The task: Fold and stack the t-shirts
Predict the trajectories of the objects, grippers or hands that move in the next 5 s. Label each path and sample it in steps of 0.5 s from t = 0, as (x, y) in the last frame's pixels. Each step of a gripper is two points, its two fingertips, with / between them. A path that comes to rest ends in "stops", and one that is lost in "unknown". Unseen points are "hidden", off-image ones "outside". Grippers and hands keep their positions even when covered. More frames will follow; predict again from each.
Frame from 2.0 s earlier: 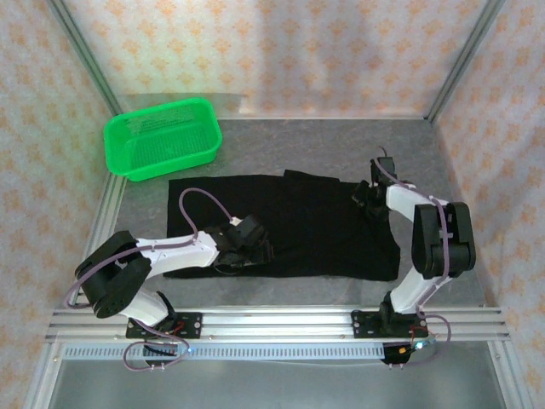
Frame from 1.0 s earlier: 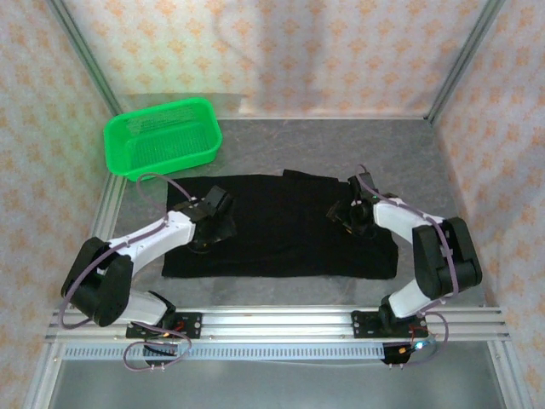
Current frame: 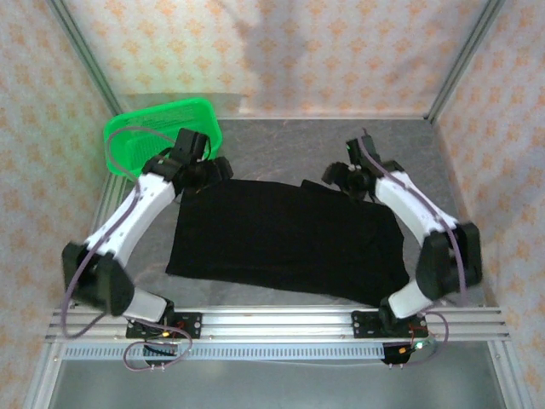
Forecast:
robot's left gripper: (202, 183)/(226, 173) (218, 182)/(237, 176) (206, 202)/(224, 196) (202, 207)/(220, 202) (201, 207)/(219, 202) (201, 207)/(219, 202) (201, 207)/(219, 202) (201, 207)/(219, 201) (202, 198)/(220, 191) (199, 184)/(218, 177) (198, 189)/(217, 182)
robot's right gripper: (328, 180)/(348, 192) (304, 180)/(319, 181) (312, 185)/(319, 184) (319, 170)/(321, 170) (328, 154)/(328, 154) (313, 176)/(314, 176) (307, 210)/(313, 211) (312, 198)/(330, 205) (339, 186)/(349, 199) (342, 197)/(347, 206) (346, 210)/(346, 210)

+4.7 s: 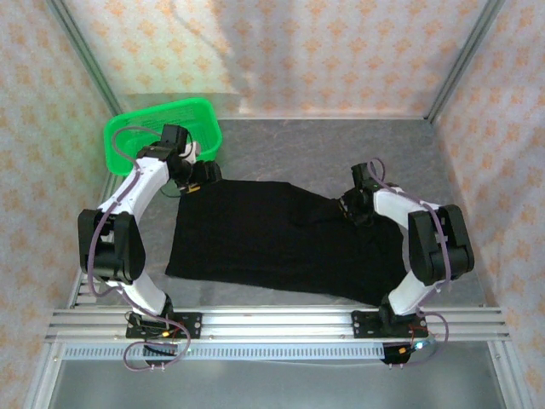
robot's left gripper: (199, 185)/(218, 178) (197, 192)/(216, 185) (197, 196)/(216, 189) (192, 181)/(212, 174) (187, 183)/(207, 176) (187, 188)/(207, 181) (187, 189)/(207, 182) (187, 193)/(207, 186) (188, 196)/(208, 188) (183, 191)/(203, 184) (184, 185)/(196, 183)
robot's right gripper: (344, 209)/(346, 212) (348, 211)/(350, 214) (348, 198)/(354, 208) (336, 196)/(341, 205) (336, 200)/(340, 208) (339, 207)/(342, 213) (336, 206)/(341, 213) (340, 206)/(340, 206) (344, 194)/(344, 194) (347, 202)/(347, 202) (347, 202)/(347, 202)

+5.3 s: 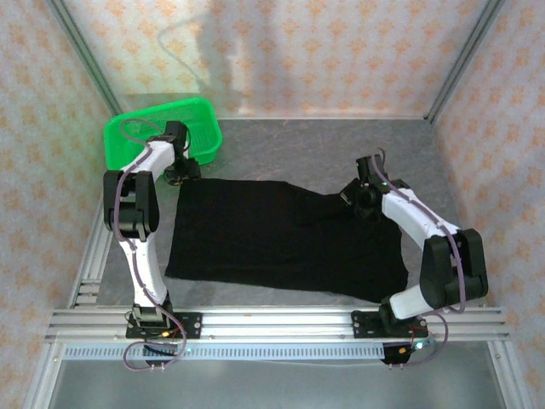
robot's left gripper: (181, 180)/(195, 178) (180, 177)/(193, 174) (182, 178)/(187, 177) (190, 182)/(190, 182) (182, 164)/(182, 164) (177, 165)/(177, 165) (172, 165)/(172, 165) (173, 170)/(181, 168) (185, 186)/(196, 183) (184, 180)/(197, 177) (181, 179)/(193, 177)
robot's right gripper: (347, 201)/(347, 201) (348, 199)/(348, 199) (347, 197)/(347, 197) (349, 191)/(349, 191) (361, 168)/(361, 168) (365, 161)/(365, 161) (368, 146)/(368, 146) (367, 140)/(367, 140) (366, 147)/(366, 147) (366, 155)/(366, 155) (366, 154)/(366, 154)

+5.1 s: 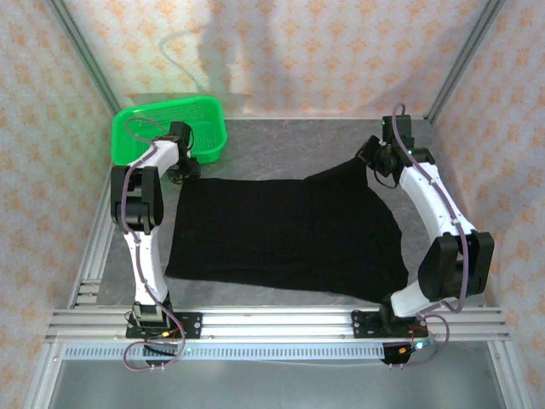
black t-shirt: (290, 233) (290, 233) (290, 231) (289, 236) (289, 245) (288, 249) stops
robot's left gripper: (183, 179)/(193, 177) (189, 178)/(189, 178) (185, 163)/(185, 163) (178, 178)/(178, 178) (172, 200)/(172, 200) (171, 207)/(171, 207) (171, 215)/(172, 215) (169, 216)/(169, 216) (168, 218)/(168, 218) (162, 218)/(171, 216) (204, 186)/(222, 183)
robot's right gripper: (366, 154)/(366, 154) (367, 154)/(367, 154) (369, 150)/(369, 150) (383, 175)/(383, 175) (389, 219)/(389, 219) (388, 253)/(388, 253) (384, 272)/(384, 272) (385, 271)/(385, 271) (391, 242)/(391, 242) (386, 260)/(392, 267) (366, 232)/(376, 246)

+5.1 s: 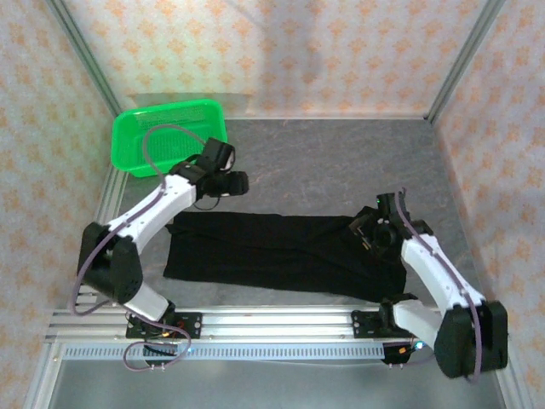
robot's left gripper: (226, 187)/(242, 185) (245, 206)/(260, 205) (209, 226)/(224, 223) (192, 234)/(208, 228) (188, 224)/(206, 214) (181, 216)/(199, 206) (178, 219)/(197, 209) (179, 222)/(197, 213) (179, 223)/(197, 214) (179, 225)/(197, 216) (181, 227)/(199, 218)
robot's right gripper: (356, 229)/(365, 241) (337, 223)/(347, 229) (334, 228)/(342, 231) (332, 234)/(339, 236) (326, 235)/(333, 236) (328, 234)/(329, 234) (328, 234)/(328, 234) (330, 238)/(337, 240) (324, 241)/(332, 242) (331, 240)/(331, 240) (332, 240)/(332, 240)

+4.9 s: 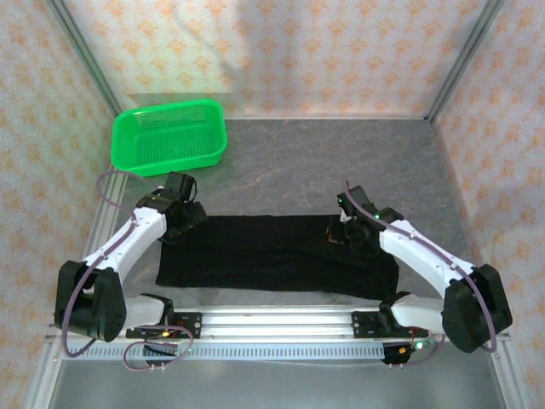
black t-shirt: (281, 252) (281, 252) (281, 252) (281, 252) (281, 252) (284, 244) (288, 233) (290, 227) (290, 225) (272, 206) (267, 204)
robot's left gripper: (181, 226)/(199, 217) (182, 226)/(200, 218) (182, 229)/(200, 221) (184, 229)/(202, 222) (185, 218)/(201, 212) (169, 222)/(185, 215) (158, 217)/(174, 209) (185, 190)/(203, 185) (206, 208)/(215, 208) (199, 229)/(207, 226) (212, 257)/(224, 252)
robot's right gripper: (331, 236)/(331, 236) (318, 253)/(318, 253) (321, 273)/(325, 274) (322, 247)/(335, 252) (339, 237)/(351, 246) (342, 226)/(354, 235) (346, 197)/(359, 206) (343, 172)/(359, 183) (348, 220)/(362, 233) (332, 167)/(345, 178) (297, 139)/(311, 149)

